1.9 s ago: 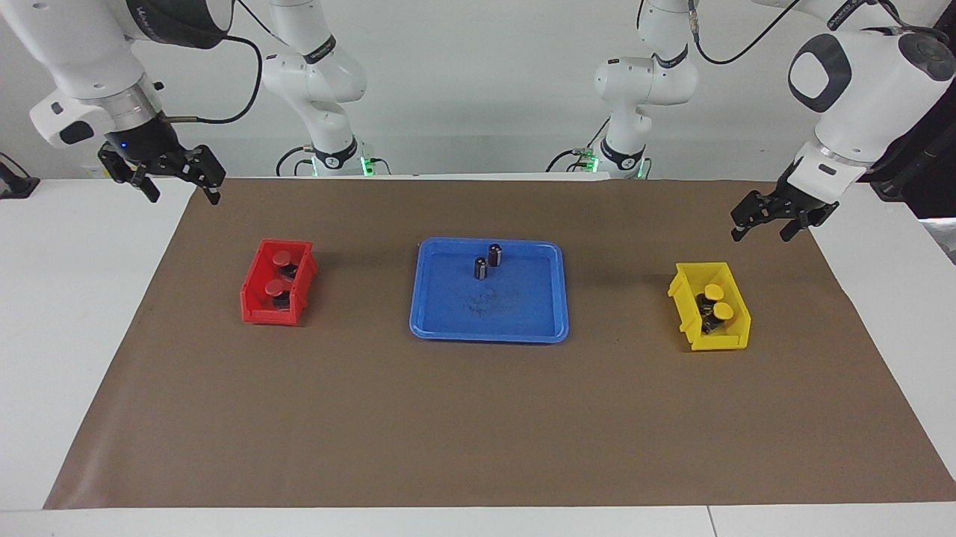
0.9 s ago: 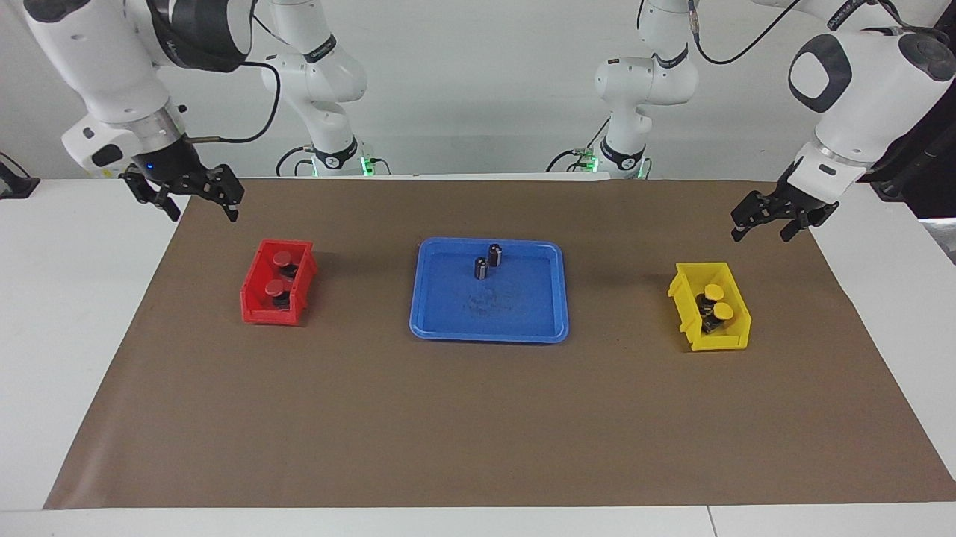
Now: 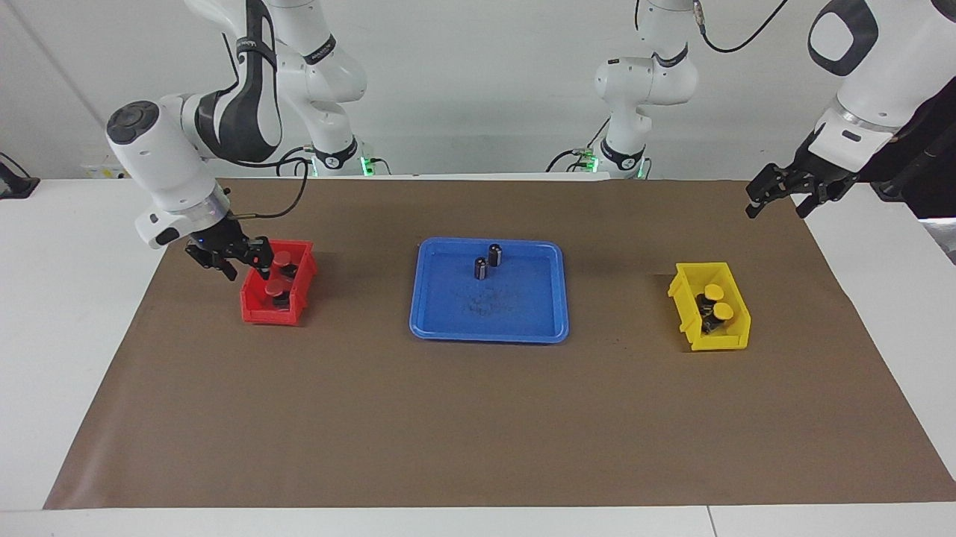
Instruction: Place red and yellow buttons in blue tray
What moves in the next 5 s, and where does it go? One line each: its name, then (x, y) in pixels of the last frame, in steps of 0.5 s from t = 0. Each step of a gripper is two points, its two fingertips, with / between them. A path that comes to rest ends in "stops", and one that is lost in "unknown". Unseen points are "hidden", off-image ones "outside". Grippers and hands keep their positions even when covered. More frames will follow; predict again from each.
red push button: (278, 294) (278, 294) (278, 294) (278, 294) (278, 294) (275, 289) (276, 280) (355, 289) (415, 296) (471, 302) (473, 304)
robot's left gripper: (757, 210)/(804, 208) (760, 204)/(808, 202) (756, 201)/(804, 199) (754, 201)/(802, 199) (755, 201)/(802, 199) (755, 213)/(801, 211) (726, 271)/(766, 267) (710, 305)/(742, 302) (707, 308)/(738, 305) (708, 316)/(737, 313) (714, 320)/(732, 317)
robot's right gripper: (237, 280)/(267, 280) (247, 288)/(276, 288) (252, 290)/(280, 289) (256, 291)/(284, 291) (261, 292)/(281, 292) (259, 288)/(277, 287) (245, 269)/(265, 268) (338, 282)/(359, 284) (437, 288)/(456, 292) (461, 297)/(479, 301) (463, 300)/(480, 304)

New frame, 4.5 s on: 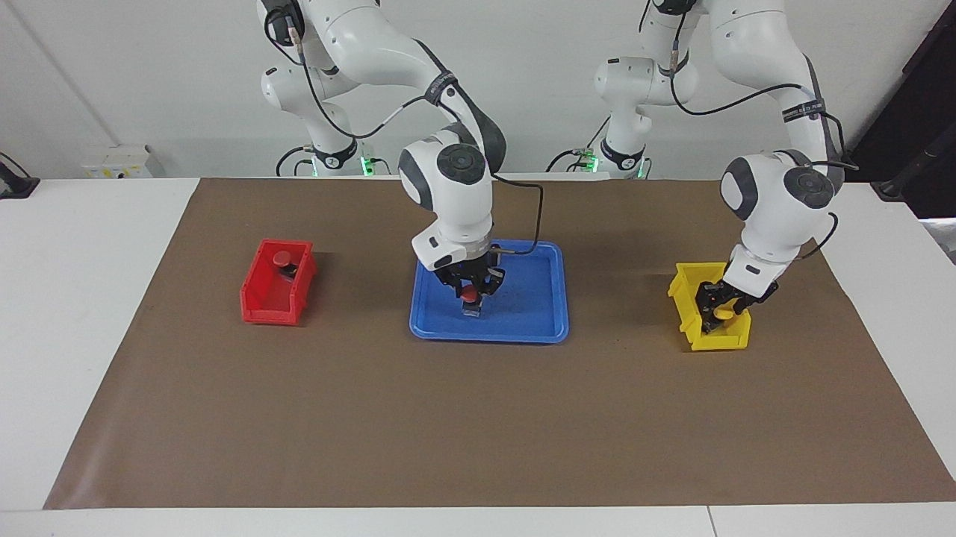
yellow push button: (717, 316) (717, 318) (735, 300) (607, 292) (531, 296) (515, 304) stops
robot's left gripper: (707, 316)/(737, 312) (713, 320)/(732, 317) (735, 301)/(755, 298) (599, 296)/(616, 292) (517, 290)/(534, 287) (510, 306)/(527, 302) (506, 296)/(544, 286) (611, 262)/(657, 255) (737, 218)/(785, 221) (732, 246)/(776, 248) (713, 283)/(742, 282)
robot's right gripper: (461, 296)/(478, 300) (463, 300)/(481, 304) (441, 304)/(476, 312) (299, 286)/(340, 296) (253, 266)/(292, 272) (244, 265)/(281, 270) (254, 258)/(289, 260) (260, 260)/(291, 259) (263, 262)/(290, 260) (267, 262)/(293, 260) (272, 262)/(290, 261)

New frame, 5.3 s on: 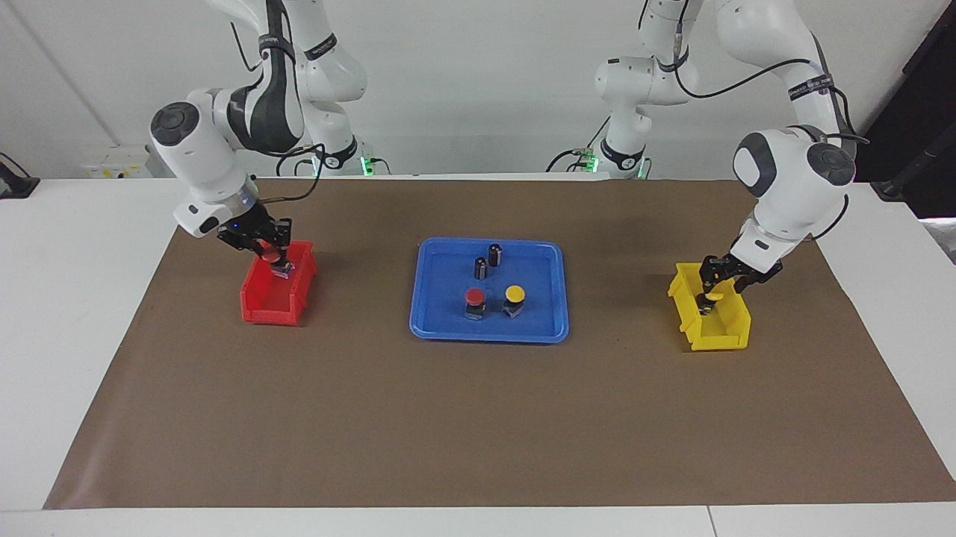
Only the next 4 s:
red push button: (276, 263) (359, 277) (425, 297) (432, 299) stops
yellow push button: (710, 298) (710, 300) (682, 292) (616, 285) (555, 291) (551, 301) stops
robot's left gripper: (707, 291)/(737, 290) (704, 297)/(724, 297) (723, 278)/(742, 277) (592, 278)/(610, 277) (548, 289)/(566, 287) (544, 298)/(561, 296) (540, 293)/(572, 289) (592, 245)/(637, 243) (717, 224)/(767, 223)
robot's right gripper: (263, 256)/(282, 254) (346, 268)/(367, 269) (421, 297)/(440, 298) (423, 291)/(441, 291) (411, 291)/(446, 292) (272, 271)/(317, 283) (164, 200)/(213, 211) (161, 189)/(211, 197) (167, 191)/(218, 198)

